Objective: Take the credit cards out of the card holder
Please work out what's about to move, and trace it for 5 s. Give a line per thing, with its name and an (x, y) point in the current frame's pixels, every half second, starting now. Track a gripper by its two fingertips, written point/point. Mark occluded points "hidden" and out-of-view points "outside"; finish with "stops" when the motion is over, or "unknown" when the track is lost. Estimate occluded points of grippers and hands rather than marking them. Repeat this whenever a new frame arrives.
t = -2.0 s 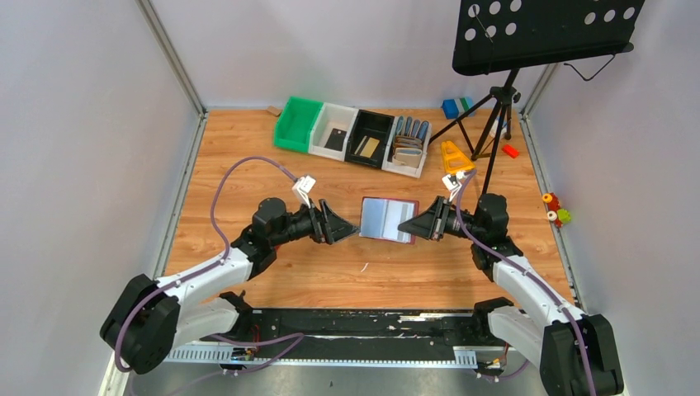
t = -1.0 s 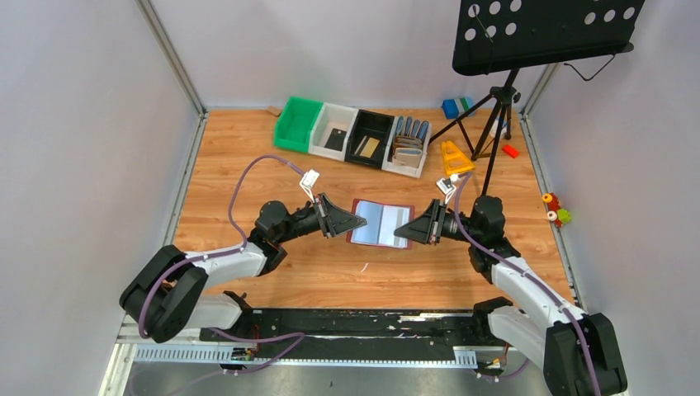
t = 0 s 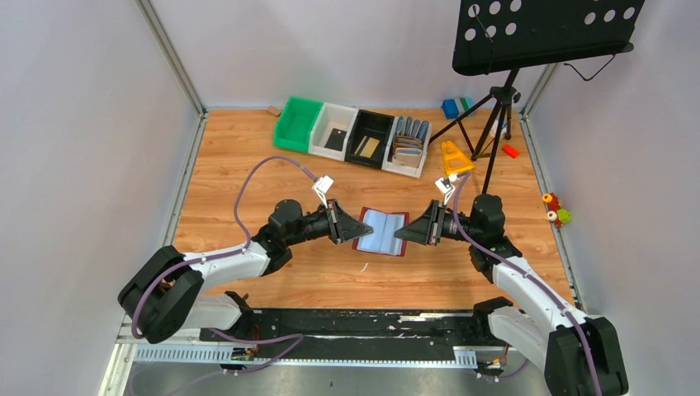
red card holder: (381, 232) (380, 234) (380, 236) (380, 243) (380, 255) (381, 261) stops
robot's left gripper: (372, 229)/(372, 229) (373, 232)/(373, 232) (374, 233)/(374, 233) (376, 237)/(376, 237) (374, 250)/(374, 250) (370, 256)/(370, 256) stops
robot's right gripper: (394, 233)/(395, 233) (393, 234)/(394, 234) (393, 234)/(394, 234) (394, 237)/(395, 238) (393, 256)/(396, 257) (388, 258)/(400, 261) (389, 265)/(396, 266) (381, 263)/(395, 266) (374, 259)/(392, 262) (374, 259)/(389, 262) (379, 260)/(391, 263)

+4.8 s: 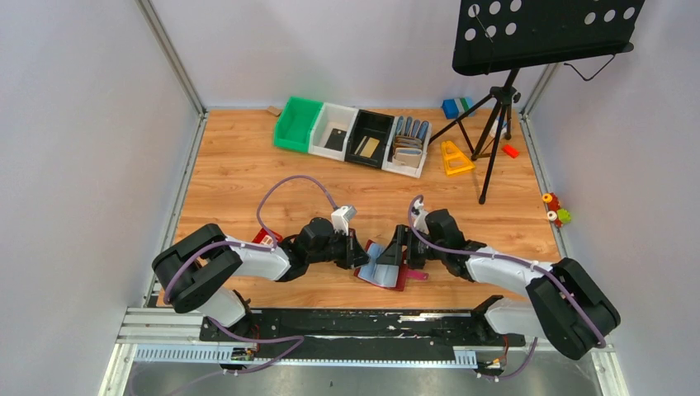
robot's right gripper: (377, 260)/(391, 263) (386, 262)/(394, 263) (392, 266)/(393, 266) (392, 266)/(393, 266) (391, 266)/(392, 266) (391, 266)/(392, 267) (389, 266)/(390, 266) (387, 265)/(391, 266) (382, 268)/(393, 271) (389, 272)/(393, 273) (391, 273)/(392, 273)

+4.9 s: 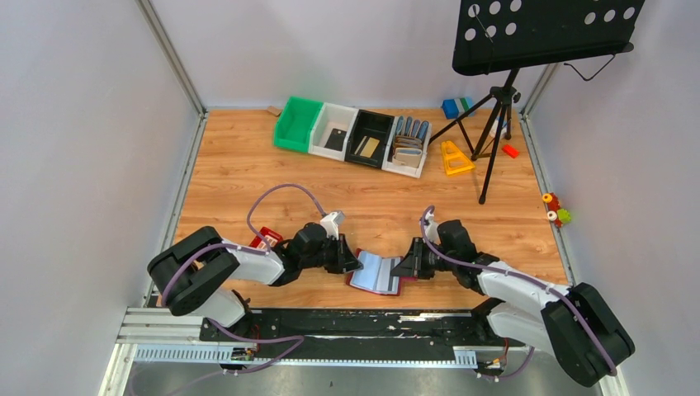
red card holder: (374, 272) (374, 269) (373, 266) (367, 261) (366, 258) stops
grey card with black stripe: (387, 275) (386, 271) (385, 267) (380, 261) (379, 258) (378, 256) stops
robot's left gripper: (361, 265)/(361, 265) (358, 261)/(358, 261) (333, 250)/(344, 252) (358, 257)/(359, 257) (365, 258)/(367, 258) (366, 255)/(368, 255) (368, 255)/(368, 255) (364, 250)/(364, 250) (361, 252)/(362, 252) (365, 254)/(367, 254) (367, 252)/(368, 252)
robot's right gripper: (391, 273)/(393, 274) (391, 269)/(392, 269) (391, 265)/(392, 265) (385, 259)/(386, 259) (383, 257)/(384, 257) (382, 254)/(382, 254) stops

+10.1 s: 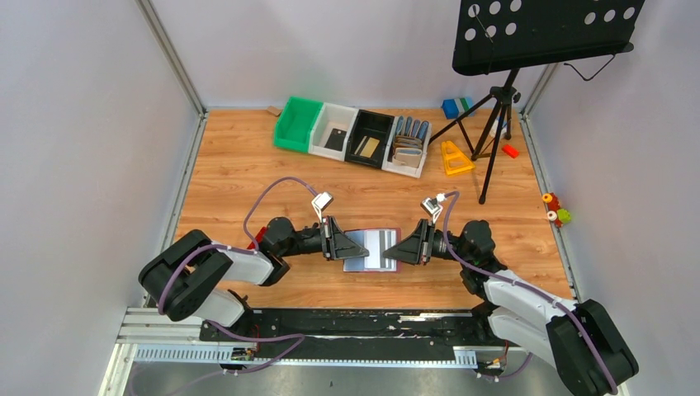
red card holder: (372, 251) (372, 251) (372, 251) (376, 249) (382, 249) (385, 252) (387, 252) (387, 247) (385, 239) (384, 234) (385, 231)
grey card with black stripe: (375, 249) (373, 249) (372, 249) (369, 248) (354, 233) (334, 206) hidden hidden hidden (304, 132) hidden
robot's left gripper: (369, 251)/(369, 251) (366, 251)/(366, 251) (364, 250)/(364, 250) (362, 250)/(362, 250) (350, 241)/(350, 241) (325, 205)/(325, 205) (306, 144)/(306, 144) (301, 123)/(301, 123) (304, 129)/(304, 129) (291, 125)/(300, 126) (286, 120)/(304, 121)
robot's right gripper: (383, 253)/(383, 253) (384, 253)/(384, 254) (385, 253)/(385, 253) (385, 252)/(385, 252) (391, 252)/(392, 252) (394, 255)/(395, 255) (396, 255)/(397, 255) (396, 252)/(397, 252) (392, 241)/(393, 241) stops

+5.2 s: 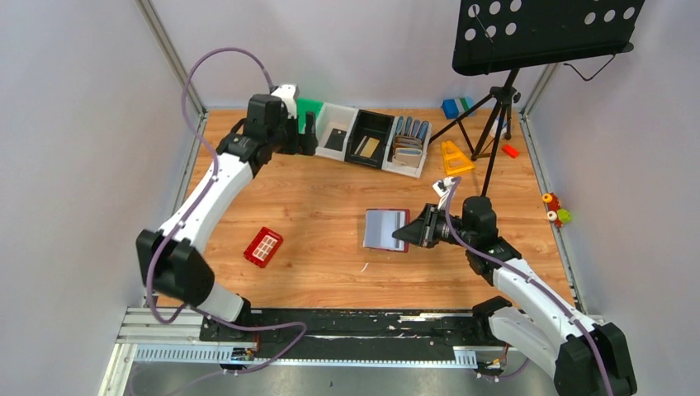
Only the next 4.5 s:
red card holder: (386, 230) (382, 228) (379, 226) (375, 225) (372, 224) (372, 228) (370, 231) (371, 235) stops
robot's left gripper: (285, 140)/(314, 142) (296, 198)/(319, 197) (334, 224)/(347, 224) (347, 223)/(353, 225) (359, 229)/(359, 229) (358, 231)/(358, 231) (356, 232)/(356, 232) (360, 239)/(360, 239) (358, 239)/(362, 241) (363, 240)/(379, 248)
robot's right gripper: (393, 233)/(394, 233) (390, 230)/(390, 230) (385, 230)/(386, 230) (388, 229)/(388, 229) (388, 229)/(388, 229) (388, 235)/(389, 235) (390, 238)/(390, 238) (389, 239)/(390, 239) (380, 244)/(381, 244) (379, 242)/(380, 242)

